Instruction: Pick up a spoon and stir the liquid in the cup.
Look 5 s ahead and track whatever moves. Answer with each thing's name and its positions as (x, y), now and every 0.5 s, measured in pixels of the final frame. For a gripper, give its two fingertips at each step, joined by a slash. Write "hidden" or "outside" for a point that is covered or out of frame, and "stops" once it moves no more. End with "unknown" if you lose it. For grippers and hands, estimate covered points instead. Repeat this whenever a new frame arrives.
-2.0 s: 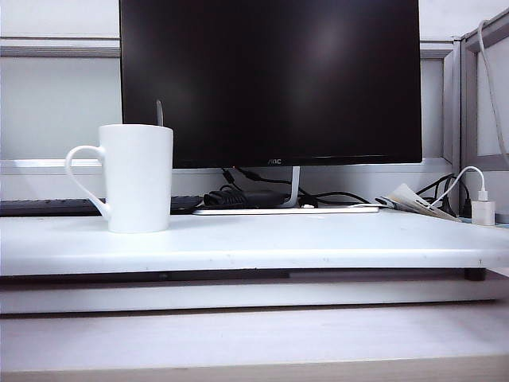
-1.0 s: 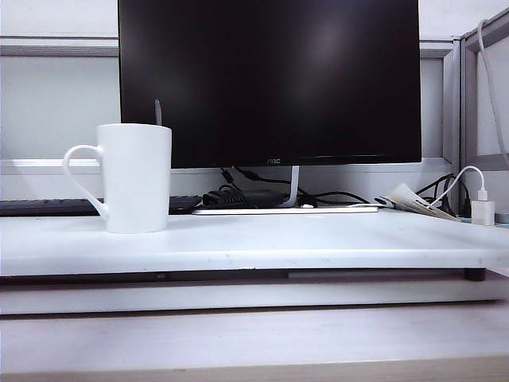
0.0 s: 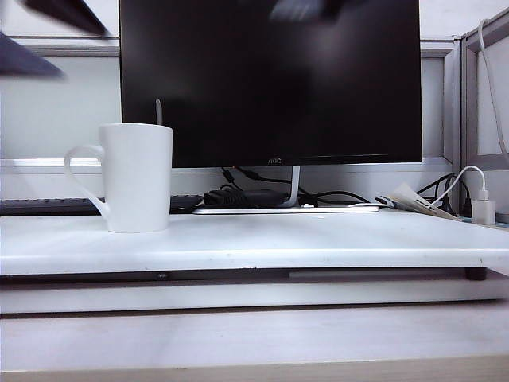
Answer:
metal spoon: (157, 162) (157, 162) (157, 162) (157, 162) (157, 162) (157, 162) (152, 157) (137, 125) (134, 127) (132, 149) (135, 151)
robot's left gripper: (59, 71)/(105, 32) (76, 101)/(131, 82) (78, 89)/(133, 68) (67, 101)/(123, 86) (58, 112)/(115, 103) (56, 113)/(114, 105) (54, 119)/(112, 110) (54, 119)/(112, 111) (53, 117)/(111, 109) (47, 119)/(106, 112) (46, 118)/(104, 113)
robot's right gripper: outside/(271, 2) (169, 47)/(206, 70) (136, 72)/(169, 91) (133, 91)/(160, 104) (136, 103)/(154, 110) (143, 108)/(147, 109) (145, 110)/(146, 110) (136, 58)/(137, 59) (129, 75)/(130, 75) (118, 93)/(118, 93) (132, 108)/(132, 108)

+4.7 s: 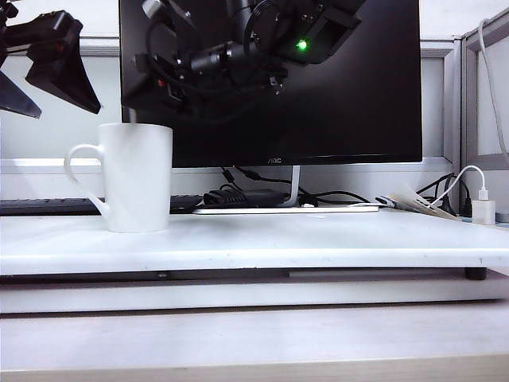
metal spoon: (133, 158) (137, 145) (138, 153) (136, 159) (138, 160) (131, 155) (143, 147) (134, 133) (146, 156) (137, 154) (134, 152)
robot's right gripper: (117, 104)/(118, 104) (128, 89)/(129, 90) (120, 108)/(121, 108) (118, 105)/(119, 105) (127, 114)/(127, 114) (113, 100)/(114, 100) (132, 103)/(132, 104) (120, 75)/(120, 75) (130, 105)/(130, 106) (126, 79)/(126, 79) (125, 104)/(126, 104)

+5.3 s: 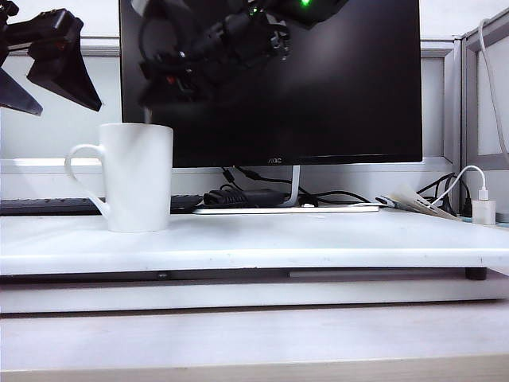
metal spoon: (146, 157) (129, 151) (147, 163) (152, 168) stops
robot's left gripper: (47, 115)/(105, 110) (47, 115)/(105, 111) (47, 115)/(105, 110) (47, 115)/(105, 110) (18, 0)/outside outside outside outside outside outside outside
robot's right gripper: (136, 103)/(136, 103) (113, 97)/(114, 97) (152, 117)/(153, 117) (138, 122)/(170, 120) (160, 9)/(194, 17) outside outside outside outside outside outside

